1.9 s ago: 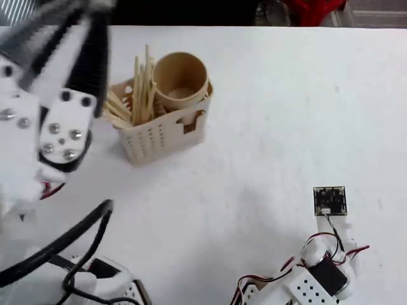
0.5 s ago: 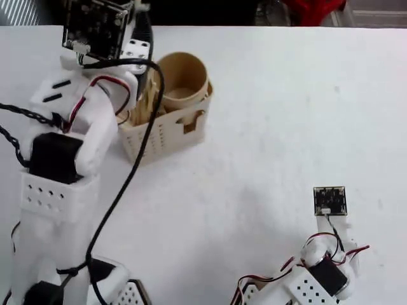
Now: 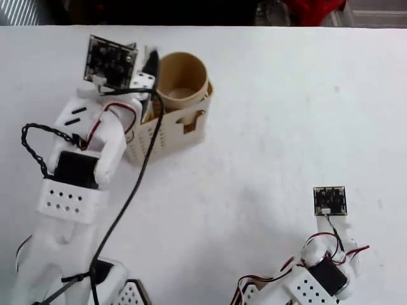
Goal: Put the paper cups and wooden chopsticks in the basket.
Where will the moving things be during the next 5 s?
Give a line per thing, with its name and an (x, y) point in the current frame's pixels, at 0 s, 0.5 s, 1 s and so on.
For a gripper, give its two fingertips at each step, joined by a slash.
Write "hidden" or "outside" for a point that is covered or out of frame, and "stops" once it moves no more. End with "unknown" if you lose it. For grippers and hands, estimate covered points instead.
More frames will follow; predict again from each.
beige plastic basket: (163, 121) (163, 121) (163, 121) (163, 121) (164, 121) (169, 119) (188, 108) (204, 116) (220, 115) (225, 116) (225, 117)
stacked brown paper cups: (181, 84) (181, 84) (181, 84) (181, 84) (181, 84) (189, 87) (219, 97) (229, 102) (246, 93) (251, 93) (251, 94)
bundle of wooden chopsticks: (132, 107) (132, 107) (132, 107) (132, 107) (133, 107) (139, 107) (165, 101) (173, 117) (194, 100) (198, 98) (198, 99)
wooden chopstick: (141, 102) (140, 109) (140, 109) (140, 109) (140, 110) (146, 109) (169, 103) (179, 117) (196, 104) (200, 103) (200, 104)
left gripper: (134, 43)/(155, 49) (42, 32)/(69, 30) (37, 90)/(56, 96) (56, 118)/(75, 122) (56, 118)/(75, 122) (56, 118)/(75, 122) (56, 118)/(75, 122) (58, 118)/(77, 122) (62, 118)/(82, 122) (78, 108)/(97, 111) (93, 101)/(113, 102)
right gripper: (323, 241)/(335, 241) (319, 239)/(331, 238) (294, 194)/(311, 189) (256, 128)/(278, 120) (194, 93)/(214, 86) (207, 95)/(217, 91) (236, 100)/(245, 98) (251, 102)/(261, 101) (264, 98)/(274, 98) (267, 99)/(282, 98) (269, 108)/(294, 105)

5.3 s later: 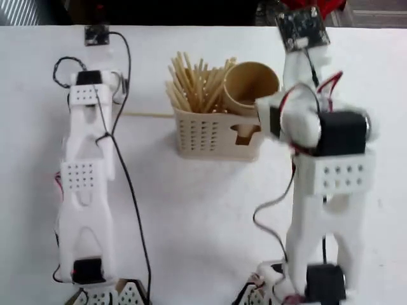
wooden chopstick: (137, 114) (137, 127) (140, 140) (143, 147) (143, 147) (125, 137) (99, 105) (148, 52) (202, 39) (211, 59) (198, 97)
left gripper: (104, 108)/(123, 108) (108, 121)/(122, 126) (106, 129)/(117, 139) (111, 132)/(123, 144) (133, 141)/(143, 152) (125, 133)/(131, 140) (102, 102)/(108, 105) (141, 75)/(149, 79) (197, 43)/(206, 45) (206, 52)/(216, 55) (178, 52)/(196, 57)
right gripper: (274, 118)/(301, 114) (277, 175)/(299, 168) (282, 211)/(300, 202) (284, 217)/(301, 210) (282, 223)/(298, 217) (281, 228)/(297, 222) stops

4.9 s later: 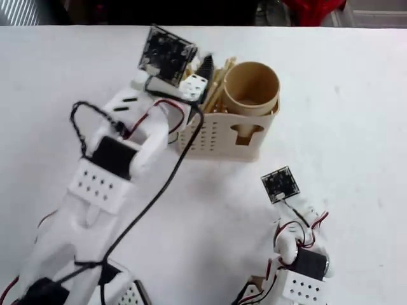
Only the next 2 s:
left gripper: (192, 48)/(211, 54) (122, 68)/(140, 71) (98, 125)/(113, 125) (105, 171)/(119, 172) (110, 200)/(124, 201)

